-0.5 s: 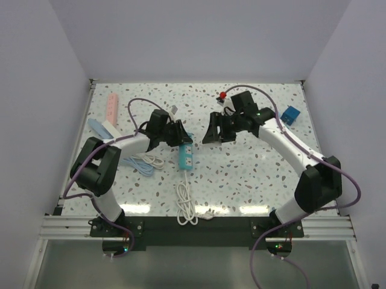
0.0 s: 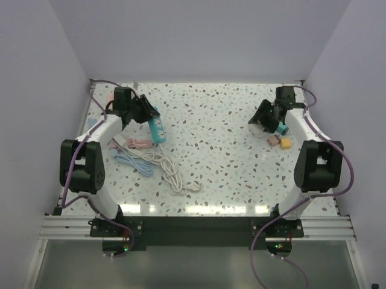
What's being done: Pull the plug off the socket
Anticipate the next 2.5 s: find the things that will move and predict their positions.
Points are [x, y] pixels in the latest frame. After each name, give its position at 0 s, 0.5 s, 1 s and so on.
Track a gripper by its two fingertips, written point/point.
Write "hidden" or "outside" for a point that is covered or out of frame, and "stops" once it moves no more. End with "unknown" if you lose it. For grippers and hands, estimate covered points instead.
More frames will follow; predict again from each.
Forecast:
teal power strip with white cord: [156, 126] [138, 124] [133, 122] stops
white plug adapter: [257, 129] [258, 121] [259, 128] [259, 134] stops
robot's left gripper: [155, 117]/[160, 114] [126, 116]/[131, 112] [115, 120]/[129, 108] [126, 107]/[140, 98] [141, 100]/[154, 100] [155, 102]/[164, 104]
robot's right gripper: [250, 123]/[260, 129] [255, 114]/[262, 123] [255, 110]/[267, 124] [262, 105]/[278, 117] [257, 118]/[278, 123] [259, 118]/[279, 122]

